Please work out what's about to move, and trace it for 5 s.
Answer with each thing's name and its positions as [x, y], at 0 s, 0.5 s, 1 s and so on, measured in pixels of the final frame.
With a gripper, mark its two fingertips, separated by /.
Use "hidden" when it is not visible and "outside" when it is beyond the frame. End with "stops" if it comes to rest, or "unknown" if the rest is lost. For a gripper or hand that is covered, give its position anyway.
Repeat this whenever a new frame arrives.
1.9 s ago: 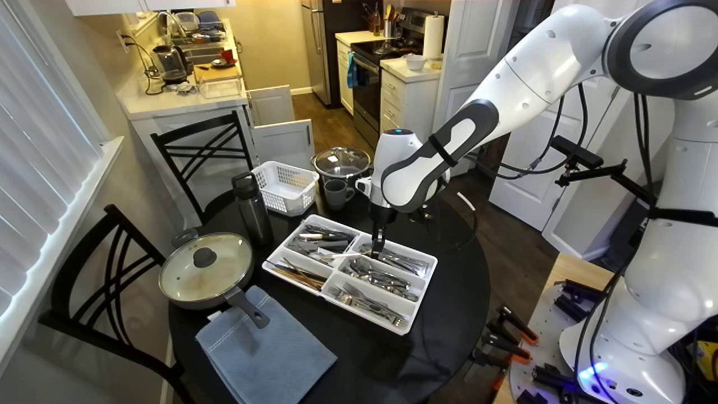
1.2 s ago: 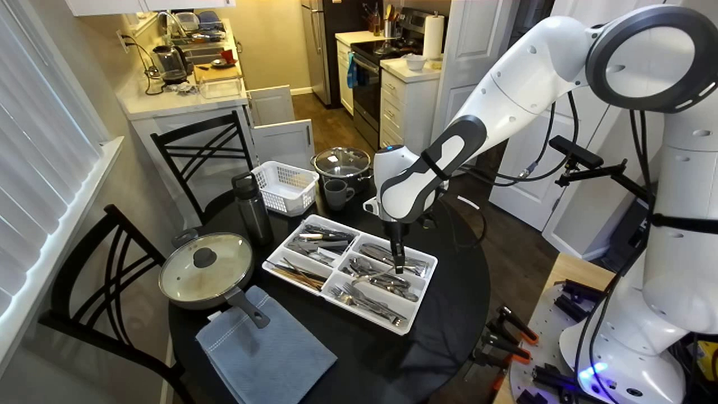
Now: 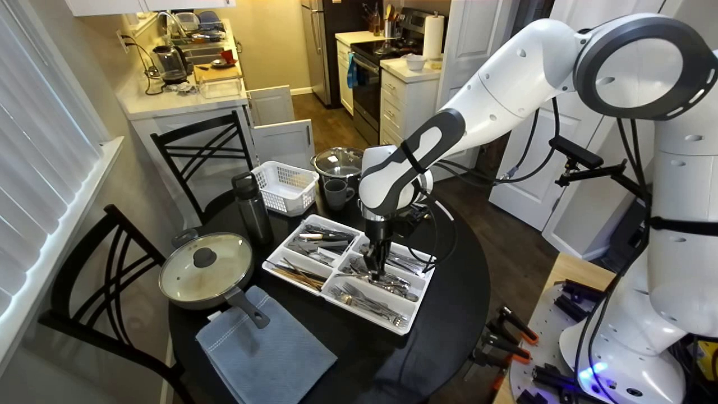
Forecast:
silver fork: [361, 276] [358, 279] [362, 283] [367, 299] stops
silver fork: [413, 208] [413, 208] [413, 208] [413, 208] [413, 208] [413, 208] [413, 208] [413, 208] [413, 208] [413, 208] [397, 210]
gripper: [380, 275]/[377, 279] [377, 277]/[374, 282] [383, 280]/[379, 285] [387, 273]/[379, 285] [378, 233]/[367, 249] [399, 191]/[388, 206] [423, 199]/[410, 211] [426, 205]/[412, 215] [424, 208]/[412, 216] [420, 208]/[415, 211] [404, 216]/[404, 216]

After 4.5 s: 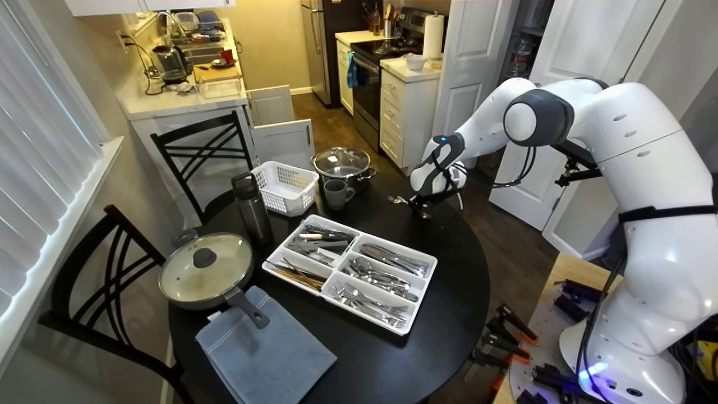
silver fork: [413, 208] [396, 211] [379, 214] [376, 217] [376, 222] [370, 232] [367, 250] [377, 274] [386, 281] [377, 285] [370, 293]
gripper: [419, 209]/[415, 211] [402, 217]/[401, 217] [380, 219]/[379, 220] [378, 216]/[377, 217] [380, 224]/[379, 225] [371, 231]/[371, 232] [371, 251]/[371, 252] [380, 272]/[380, 273] [393, 279]/[392, 280] [385, 284]/[384, 285] [370, 288]/[368, 291]

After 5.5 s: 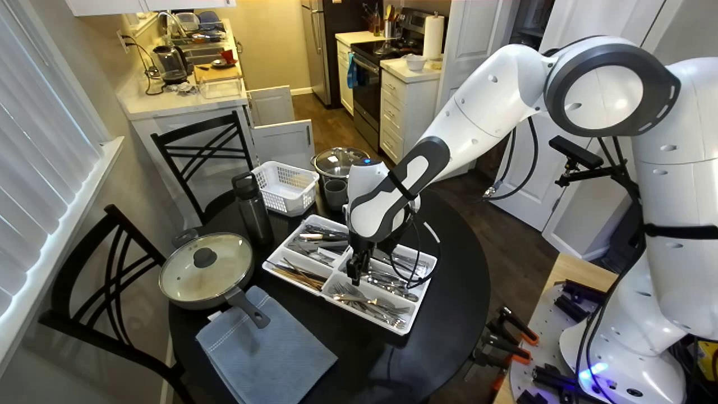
gripper: [364, 272]/[356, 284] [369, 219]/[353, 232] [394, 203]/[376, 210] [403, 204]/[382, 208] [411, 203]/[389, 204] [407, 200]/[386, 199] [408, 204]/[390, 202] [403, 200]/[395, 199] [397, 201]/[397, 201] [396, 202]/[394, 201] [397, 205]/[385, 202]

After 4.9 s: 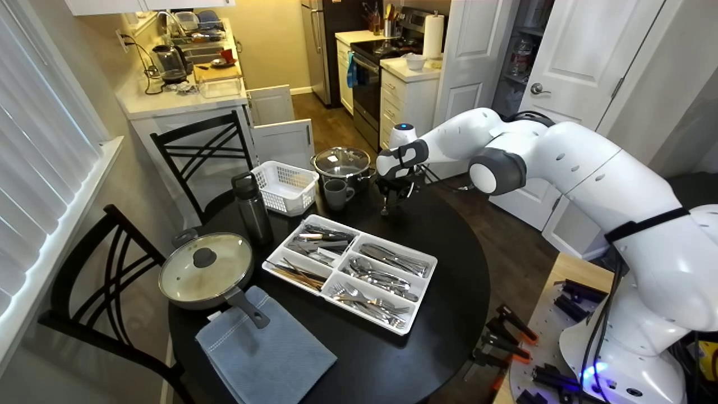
silver fork: [386, 203] [385, 204] [385, 204] [385, 204] [385, 204] [391, 202] [386, 193] [380, 185] [360, 203] [342, 222] [353, 247]
gripper: [397, 204]/[388, 202] [395, 200]/[376, 195] [392, 207]/[372, 201] [395, 212]/[375, 207] [398, 208]/[383, 206] [395, 206]/[390, 205] [393, 205]/[392, 205] [380, 183]/[379, 182] [355, 188]/[354, 188] [338, 222]/[337, 222] [346, 252]/[345, 252]

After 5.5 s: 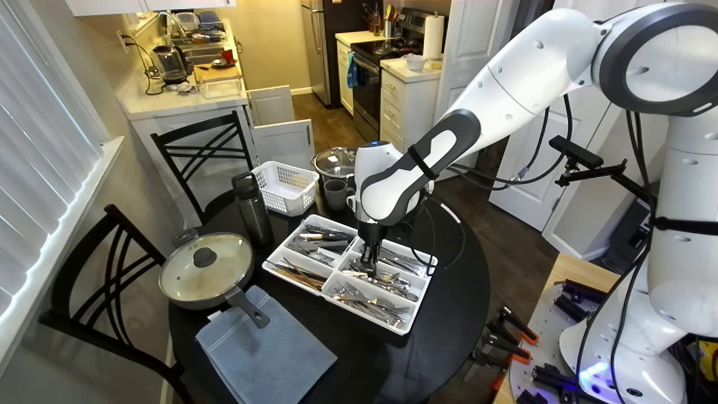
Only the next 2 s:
silver fork: [366, 275] [371, 276] [367, 283] [363, 301] [363, 303]
gripper: [372, 275]/[371, 276] [380, 277]/[379, 278] [374, 284]/[374, 285] [367, 285]/[363, 291] [368, 280]/[358, 293]

